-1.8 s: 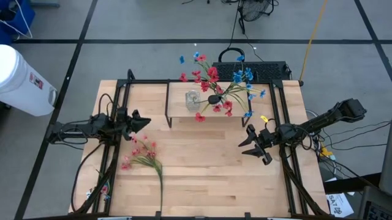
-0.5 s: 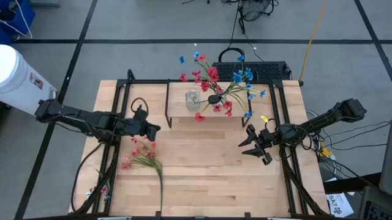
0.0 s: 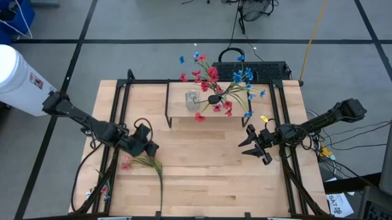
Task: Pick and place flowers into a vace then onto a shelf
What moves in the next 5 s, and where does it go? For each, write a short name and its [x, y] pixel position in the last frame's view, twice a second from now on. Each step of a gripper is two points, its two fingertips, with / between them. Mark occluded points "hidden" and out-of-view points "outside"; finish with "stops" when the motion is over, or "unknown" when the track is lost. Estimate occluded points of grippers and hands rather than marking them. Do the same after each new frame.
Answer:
pink flower bunch: [146, 161] [146, 161] [146, 161] [146, 161] [146, 161] [146, 161] [146, 160] [148, 158] [157, 154] [172, 147] [169, 134]
robot's left gripper: [158, 146]/[160, 147] [153, 159]/[159, 163] [150, 173]/[157, 177] [154, 174]/[162, 178] [154, 170]/[162, 175] [155, 169]/[163, 173] [157, 169]/[161, 172] [158, 168]/[162, 173] [159, 167]/[162, 170] [164, 162]/[164, 162] [167, 158]/[167, 158]

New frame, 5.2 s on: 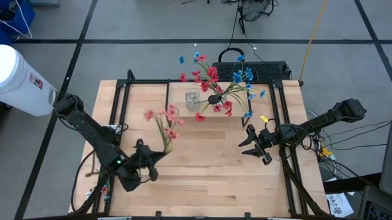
pink flower bunch: [166, 128] [161, 123] [163, 121] [165, 120] [167, 119] [168, 119] [168, 117] [162, 112] [156, 95] [151, 70] [150, 49]
robot's left gripper: [166, 153]/[166, 153] [168, 149]/[168, 149] [170, 150]/[170, 150] [173, 147]/[173, 147] [175, 146]/[175, 147] [176, 146]/[176, 146] [177, 145]/[177, 146] [177, 138]/[177, 138] [181, 120]/[181, 120] [175, 92]/[175, 92] [176, 75]/[176, 76]

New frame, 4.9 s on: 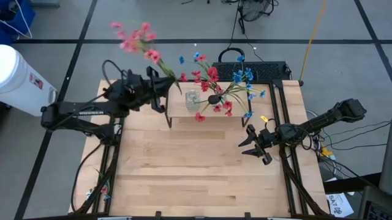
pink flower bunch: [146, 50] [162, 47] [171, 50] [176, 51] [180, 54] [181, 60] [178, 64] [175, 63] [172, 62] [169, 63] [165, 67]
robot's left gripper: [174, 76]/[175, 77] [186, 75]/[186, 75] [190, 78]/[190, 78] [192, 81]/[192, 81] [192, 81]/[192, 81] [192, 87]/[192, 88] [190, 88]/[190, 88] [188, 89]/[189, 90] [189, 88]/[190, 89] [188, 87]/[190, 90] [186, 84]/[190, 88]

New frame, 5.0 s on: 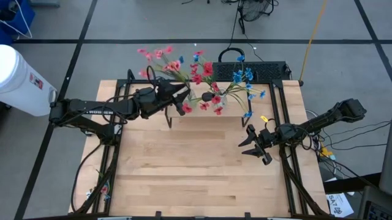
pink flower bunch: [165, 67] [168, 63] [169, 60] [164, 76] [159, 90] [158, 94] [158, 97] [158, 99] [159, 101] stops
robot's left gripper: [186, 83]/[190, 88] [186, 85]/[191, 92] [186, 85]/[191, 92] [187, 91]/[192, 99] [187, 96]/[191, 104] [187, 100]/[191, 109] [187, 106]/[190, 116] [188, 113]/[191, 122] [190, 126]/[191, 136] [188, 146]/[187, 157] [184, 159]/[182, 170]

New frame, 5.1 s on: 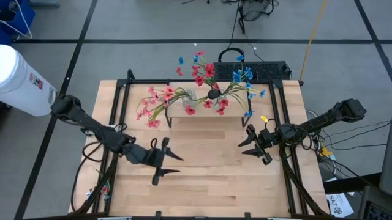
robot's left gripper: [184, 160]/[181, 171] [178, 158]/[178, 164] [169, 152]/[169, 152] [163, 144]/[163, 145] [157, 138]/[157, 138] [154, 137]/[154, 137] [154, 137]/[154, 137] [156, 136]/[155, 139] [155, 132]/[155, 134] stops

